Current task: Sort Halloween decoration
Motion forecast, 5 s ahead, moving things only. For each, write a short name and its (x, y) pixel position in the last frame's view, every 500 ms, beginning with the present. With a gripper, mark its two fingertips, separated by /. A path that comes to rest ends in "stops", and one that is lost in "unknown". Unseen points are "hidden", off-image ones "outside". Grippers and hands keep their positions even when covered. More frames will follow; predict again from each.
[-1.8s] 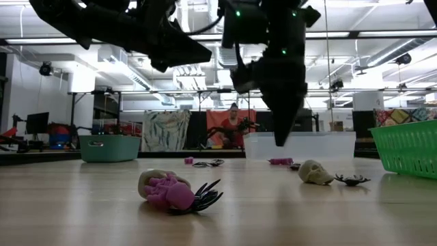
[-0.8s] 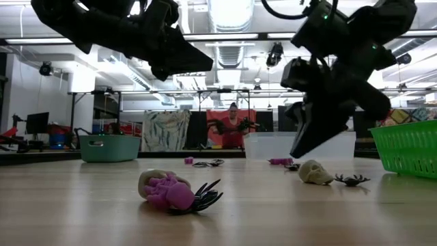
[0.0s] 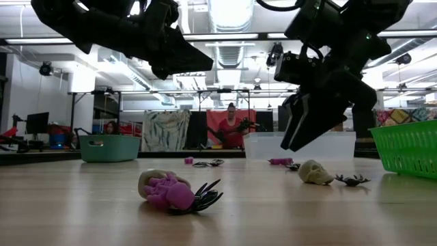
black toy spider: (294, 167) (294, 167) (294, 167) (294, 167) (291, 167) (286, 167) (281, 167) stops
robot's left gripper: (211, 67)/(212, 64) (211, 67)/(212, 65) (211, 67)/(212, 65) (211, 67)/(212, 64) (211, 67)/(212, 65) (211, 67)/(212, 65) (212, 82)/(213, 80) (238, 104)/(239, 103) (261, 137)/(263, 137) (271, 160)/(273, 161) (267, 166)/(269, 167)
robot's right gripper: (291, 150)/(283, 149) (299, 177)/(289, 172) (298, 179)/(293, 176) (296, 173)/(292, 172) (294, 172)/(292, 171) (275, 155)/(275, 155) (298, 145)/(298, 145) (320, 160)/(320, 160) (293, 159)/(293, 159) (290, 159)/(290, 159) (294, 160)/(287, 158)

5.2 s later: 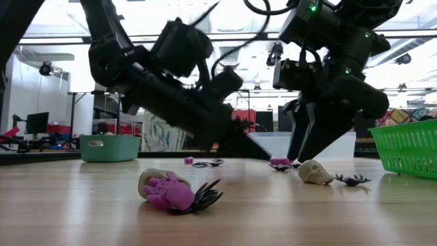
robot's left gripper: (266, 156)/(268, 157) (281, 159)/(281, 159) (279, 167)/(279, 167) (278, 173)/(278, 173) (278, 175)/(278, 175) (278, 175)/(278, 175) (278, 173)/(278, 173) (273, 168)/(273, 168) (237, 114)/(237, 114) (191, 98)/(191, 98) (200, 94)/(200, 94)
robot's right gripper: (300, 163)/(291, 160) (300, 163)/(291, 161) (289, 160)/(282, 156) (287, 164)/(281, 160) (287, 168)/(282, 166) (290, 190)/(285, 186) (293, 181)/(289, 179) (292, 181)/(291, 180) (276, 145)/(275, 145) (308, 141)/(308, 141) (307, 157)/(307, 157)

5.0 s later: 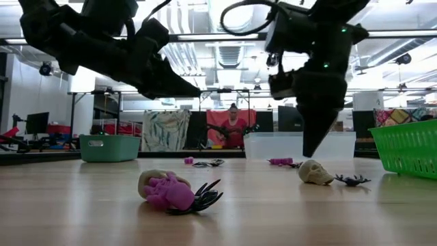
robot's left gripper: (200, 94)/(200, 94) (198, 97)/(198, 97) (196, 100)/(196, 100) (202, 89)/(202, 89) (237, 97)/(237, 96) (249, 132)/(258, 133) (253, 156)/(271, 163) (254, 161)/(271, 168) (256, 168)/(271, 172) (258, 168)/(268, 171) (258, 168)/(267, 170)
robot's right gripper: (307, 157)/(307, 157) (291, 167)/(291, 167) (256, 124)/(256, 124) (281, 128)/(281, 128) (280, 79)/(280, 79) (290, 76)/(290, 76) (290, 84)/(290, 84) stops

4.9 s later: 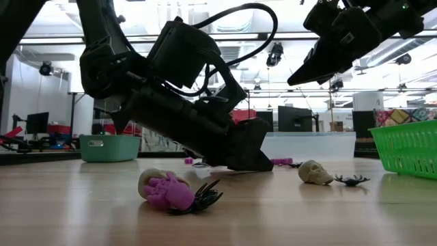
robot's left gripper: (258, 168)/(267, 170) (259, 167)/(267, 170) (261, 168)/(266, 169) (261, 163)/(266, 164) (264, 131)/(269, 132) (263, 78)/(266, 78) (264, 98)/(267, 98) (267, 121)/(270, 121) (272, 129)/(275, 129) (269, 129)/(276, 128) (266, 100)/(273, 98)
robot's right gripper: (288, 83)/(288, 83) (288, 83)/(288, 83) (288, 83)/(288, 83) (288, 83)/(288, 83) (288, 74)/(288, 74) (291, 51)/(291, 51) (291, 52)/(291, 52) (293, 58)/(293, 58) stops

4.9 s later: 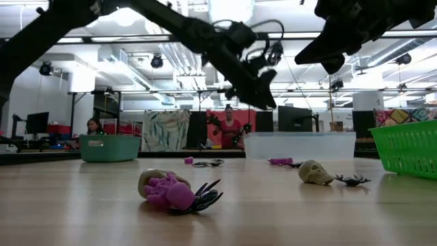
robot's left gripper: (266, 107)/(274, 106) (251, 80)/(256, 77) (196, 94)/(202, 89) (175, 126)/(185, 125) (186, 146)/(196, 148) (182, 151)/(194, 154) (181, 153)/(195, 156) (184, 161)/(193, 163) (189, 160)/(190, 161) (173, 117)/(174, 117) (126, 109)/(127, 109)
robot's right gripper: (295, 62)/(295, 62) (299, 55)/(299, 55) (298, 53)/(298, 53) (295, 46)/(294, 46) (295, 46)/(295, 46) (295, 47)/(295, 47) (295, 47)/(295, 47) (295, 47)/(295, 47) (295, 47)/(295, 47) (294, 45)/(294, 45) (291, 39)/(291, 39)

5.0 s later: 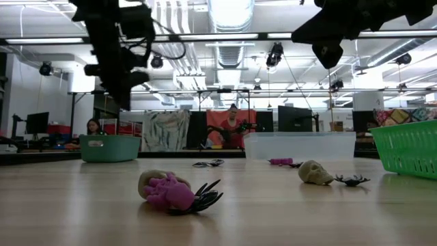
robot's left gripper: (126, 109)/(127, 109) (113, 128)/(114, 129) (121, 143)/(122, 143) (123, 151)/(123, 151) (121, 148)/(126, 151) (128, 124)/(133, 126) (155, 72)/(160, 69) (157, 33)/(159, 26) (144, 24)/(143, 13) (140, 27)/(139, 16) (140, 26)/(140, 14)
robot's right gripper: (291, 39)/(291, 39) (280, 23)/(280, 23) (270, 57)/(270, 57) (269, 56)/(269, 56) (270, 57)/(270, 57) (265, 40)/(265, 40) (276, 37)/(276, 37) (309, 76)/(309, 76) (315, 115)/(315, 115) (323, 152)/(325, 151) (310, 160)/(316, 156)

